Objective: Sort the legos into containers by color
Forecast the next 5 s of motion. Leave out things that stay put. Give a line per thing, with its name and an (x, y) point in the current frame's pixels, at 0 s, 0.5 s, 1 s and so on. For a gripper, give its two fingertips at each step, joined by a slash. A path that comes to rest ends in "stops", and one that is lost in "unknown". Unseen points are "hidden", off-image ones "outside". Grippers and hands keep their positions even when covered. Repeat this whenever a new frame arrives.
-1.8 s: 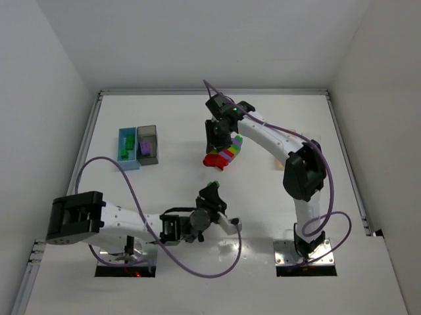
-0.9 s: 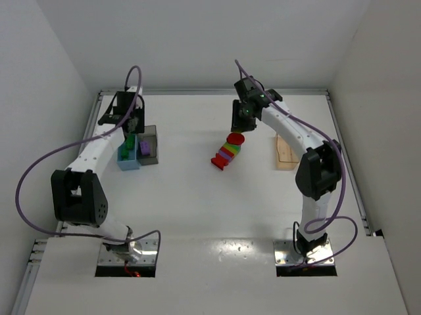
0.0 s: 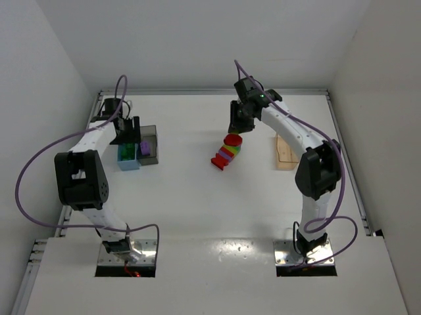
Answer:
red rounded lego brick: (233, 140) (221, 151) (214, 157) (210, 163) (207, 167) (204, 168) (203, 170) (209, 186) hidden hidden (189, 125)
lime lego brick: (234, 132) (223, 142) (215, 149) (210, 154) (207, 158) (204, 160) (202, 162) (203, 156) (224, 142) hidden (305, 148)
robot's left gripper: (123, 143)/(139, 142) (167, 143)/(176, 160) (190, 179)/(187, 191) (204, 167)/(203, 177) (206, 168)/(204, 179) (208, 170)/(204, 181) (208, 168)/(206, 172) (214, 182)/(213, 187) (219, 173)/(220, 181) (186, 125)/(194, 128) (182, 122)/(189, 124)
robot's right gripper: (231, 131)/(238, 132) (220, 142)/(227, 143) (211, 148)/(217, 149) (205, 156)/(212, 157) (203, 160)/(209, 160) (199, 160)/(205, 160) (198, 164)/(204, 164) (198, 158)/(204, 157) (209, 144)/(216, 143) (262, 124)/(270, 122) (294, 132)/(302, 130)

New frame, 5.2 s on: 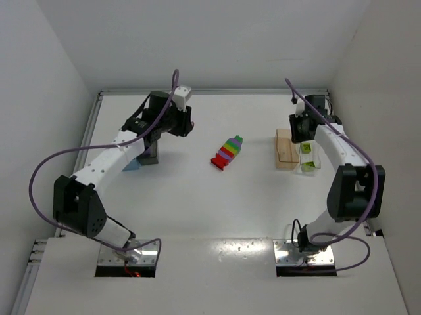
red rounded lego brick: (189, 125) (207, 129) (243, 132) (272, 141) (297, 138) (293, 145) (284, 152) stops
robot's left gripper: (185, 124)/(192, 127) (204, 127)/(210, 131) (240, 129)/(245, 133) (275, 140)/(279, 142) (297, 136)/(301, 139) (294, 138)/(299, 142) (288, 132)/(299, 139) (234, 95)/(251, 102) (203, 149)/(218, 159) (207, 156)/(222, 166) (213, 158)/(227, 168)
robot's right gripper: (294, 139)/(302, 138) (306, 145)/(313, 145) (301, 148)/(322, 147) (316, 133)/(341, 134) (316, 141)/(341, 144) (318, 142)/(342, 145) (318, 143)/(342, 146) (304, 142)/(325, 143) (298, 140)/(318, 141) stops

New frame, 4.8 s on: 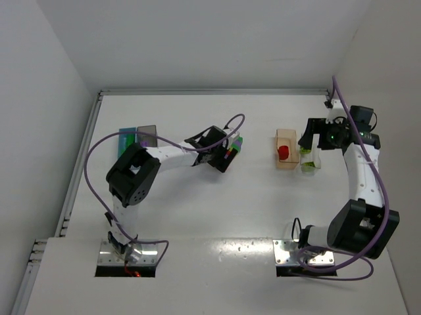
rainbow lego stack: (230, 150) (230, 150) (229, 155) (219, 174) (213, 187) (219, 192) (221, 191) (221, 189) (221, 188) (219, 190) (216, 192)
small green lego brick: (239, 139) (239, 139) (237, 145) (230, 164) (226, 179) (233, 188) (236, 188) (236, 185) (236, 185) (237, 186) (238, 188)
robot's left gripper: (213, 156)/(227, 167) (215, 159)/(226, 167) (211, 164)/(221, 173) (193, 185)/(198, 199) (192, 184)/(198, 198) (202, 195)/(205, 209) (201, 189)/(205, 200) stops
robot's right gripper: (300, 142)/(321, 141) (300, 143)/(321, 142) (300, 143)/(320, 142) (258, 156)/(270, 153) (240, 176)/(249, 172) (246, 178)/(250, 161) (248, 191)/(246, 172) (242, 192)/(238, 174) (238, 191)/(233, 176) (235, 191)/(232, 181) (234, 188)/(233, 183)

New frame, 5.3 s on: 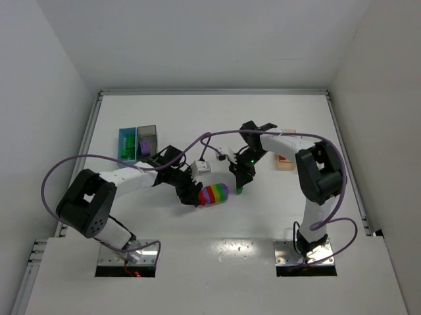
rainbow lego stack: (214, 194) (201, 179) stops
small green lego brick: (239, 190) (234, 155) (199, 119) (158, 128) (130, 140) (130, 140) (130, 140) hidden hidden (130, 140) (130, 140)
flat red lego brick: (197, 199) (184, 190) stops
red lego brick: (201, 198) (190, 187) stops
robot's left gripper: (196, 192)/(199, 203) (183, 180)/(192, 193) (165, 146)/(184, 157) (100, 135)/(128, 132) (85, 145)/(113, 137) (87, 145)/(115, 137) (92, 144)/(120, 137) (127, 148)/(151, 152) (141, 152)/(161, 158) (116, 150)/(137, 149) (109, 155)/(129, 152)
robot's right gripper: (238, 186)/(237, 181) (235, 154)/(237, 148) (210, 108)/(214, 105) (148, 125)/(151, 122) (127, 145)/(130, 143) (128, 148)/(131, 146) (127, 150)/(135, 145) (204, 96)/(212, 82) (227, 181)/(221, 160) (212, 188)/(202, 169) (202, 188)/(190, 169)

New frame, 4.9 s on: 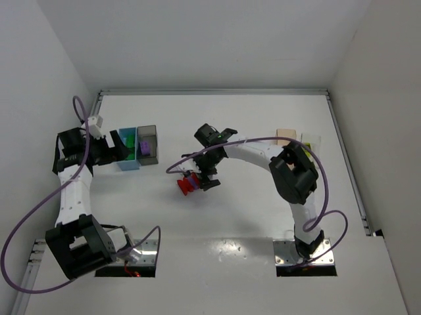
rainbow lego stack: (200, 178) (200, 178) (201, 178) (202, 169) (202, 154) (202, 151) (196, 155) (193, 158) (203, 166) (214, 175) (223, 181)
flat red lego brick: (182, 188) (182, 188) (182, 188) (181, 174) (180, 154) (178, 148) (173, 153) (170, 158) (171, 161) (172, 165) (173, 168)
red lego brick: (187, 184) (187, 184) (187, 184) (187, 172) (186, 155) (185, 150) (179, 155) (177, 158) (178, 162) (179, 165) (180, 168)
robot's left gripper: (109, 155)/(129, 151) (109, 157)/(129, 153) (111, 158)/(130, 154) (112, 160)/(131, 156) (145, 156)/(157, 162) (166, 152)/(167, 153) (173, 153)/(174, 155) (174, 155)/(175, 155) (168, 154)/(169, 155) (168, 156)/(170, 158) (176, 162)/(178, 167)
robot's right gripper: (204, 190)/(192, 171) (201, 187)/(190, 169) (204, 190)/(194, 172) (203, 187)/(196, 176) (204, 168)/(201, 153) (199, 159)/(199, 143) (194, 164)/(193, 148) (191, 166)/(190, 150) (207, 168)/(207, 153) (217, 185)/(217, 172) (220, 186)/(223, 173)

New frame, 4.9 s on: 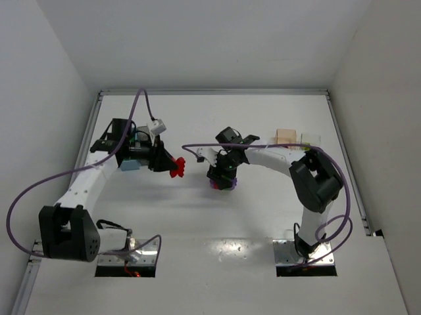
rainbow lego stack: (223, 182) (222, 175) (222, 172) stops
flat red lego brick: (174, 167) (172, 171) (172, 170) (176, 169) (183, 171) (186, 172) (183, 171) (174, 161) (177, 148) (195, 138) (201, 138)
red lego brick: (180, 167) (178, 171) (178, 169) (182, 168) (190, 170) (192, 172) (199, 173) (224, 172) (270, 145) (281, 135) (285, 133)
robot's left gripper: (176, 162)/(178, 166) (173, 167)/(177, 172) (173, 164)/(177, 169) (179, 164)/(182, 169) (188, 166)/(190, 170) (189, 166)/(190, 171) (188, 166)/(190, 170) (174, 154)/(178, 158) (178, 139)/(184, 142) (196, 130)/(202, 134) (205, 129)/(211, 133)
robot's right gripper: (219, 188)/(222, 174) (219, 180)/(224, 168) (213, 168)/(220, 151) (204, 177)/(203, 163) (197, 173)/(194, 163) (191, 171)/(189, 165) (193, 171)/(192, 167) (225, 167)/(226, 163) (268, 141)/(273, 137) (280, 130)/(286, 128) (283, 131)/(290, 128)

